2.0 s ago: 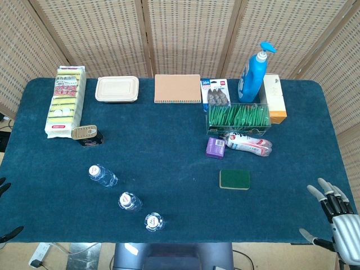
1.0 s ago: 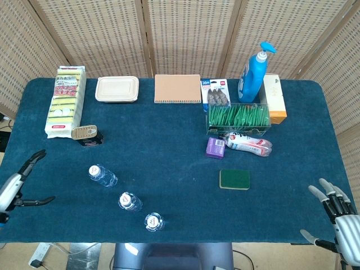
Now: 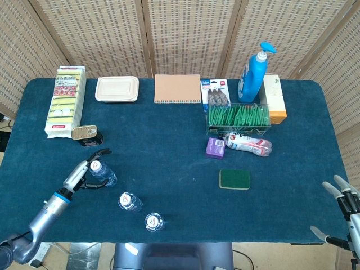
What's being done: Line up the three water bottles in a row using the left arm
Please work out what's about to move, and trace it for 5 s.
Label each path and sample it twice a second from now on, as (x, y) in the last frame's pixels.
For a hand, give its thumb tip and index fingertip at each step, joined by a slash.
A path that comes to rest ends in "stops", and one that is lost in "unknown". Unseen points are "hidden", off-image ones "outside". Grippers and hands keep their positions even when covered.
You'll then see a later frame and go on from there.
clear water bottle with white cap: (103, 174) (112, 170) (145, 161) (178, 162) (192, 162) (195, 160) (192, 161) stops
left robot hand: (109, 179)/(111, 151) (119, 174)/(122, 162) (150, 167)/(156, 155) (181, 170)/(189, 157) (197, 169)/(202, 150) (198, 167)/(210, 146) (194, 168)/(207, 136) (178, 161)/(191, 123) (108, 183)/(121, 137) (92, 215)/(106, 172) (112, 222)/(126, 181)
right robot hand: (310, 227)/(323, 182) (309, 226)/(321, 182) (308, 223)/(319, 180) (307, 217)/(319, 175) (308, 215)/(321, 174) (308, 215)/(321, 173) (308, 217)/(321, 174) (306, 218)/(318, 176) (301, 223)/(310, 180) (294, 227)/(301, 183) (298, 226)/(307, 182)

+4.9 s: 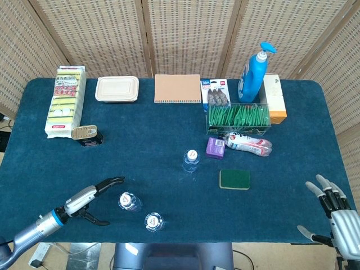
clear water bottle with white cap: (130, 202) (130, 202) (132, 200) (134, 185) (147, 167) (162, 160) (169, 162) (171, 165) (169, 165) stops
left robot hand: (110, 223)/(124, 181) (123, 217)/(135, 178) (128, 210)/(138, 188) (132, 193)/(141, 178) (146, 174)/(151, 158) (161, 166)/(164, 149) (169, 168)/(172, 151) (169, 172)/(174, 150) (161, 173)/(167, 141) (126, 189)/(134, 153) (118, 225)/(133, 184)
right robot hand: (298, 226)/(306, 182) (302, 226)/(312, 182) (304, 226)/(315, 182) (304, 226)/(315, 182) (303, 226)/(313, 182) (304, 224)/(314, 180) (306, 223)/(317, 179) (306, 222)/(318, 179) (306, 224)/(318, 180) (303, 227)/(314, 182) (301, 229)/(310, 184)

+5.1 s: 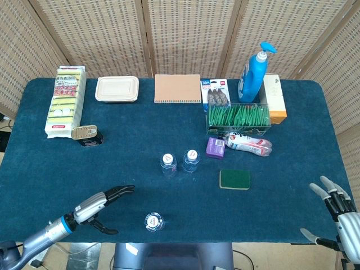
clear water bottle with white cap: (154, 222) (154, 222) (154, 222) (154, 221) (138, 208) (120, 184) (130, 173) (139, 170) (144, 168) stops
left robot hand: (118, 232)/(134, 191) (136, 243)/(154, 202) (147, 239)/(162, 206) (156, 233)/(165, 216) (144, 216)/(150, 205) (126, 189)/(130, 178) (136, 178)/(140, 167) (146, 174)/(148, 162) (151, 174)/(153, 159) (151, 174)/(155, 150) (150, 177)/(150, 143)
right robot hand: (301, 229)/(310, 184) (306, 228)/(317, 183) stops

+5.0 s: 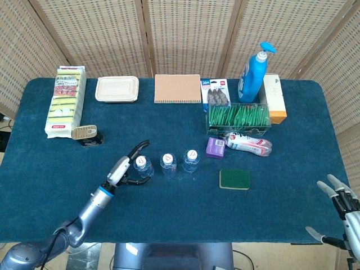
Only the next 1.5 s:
left robot hand: (150, 177)/(150, 143) (142, 182)/(140, 141) (99, 178)/(95, 136) (54, 194)/(44, 153)

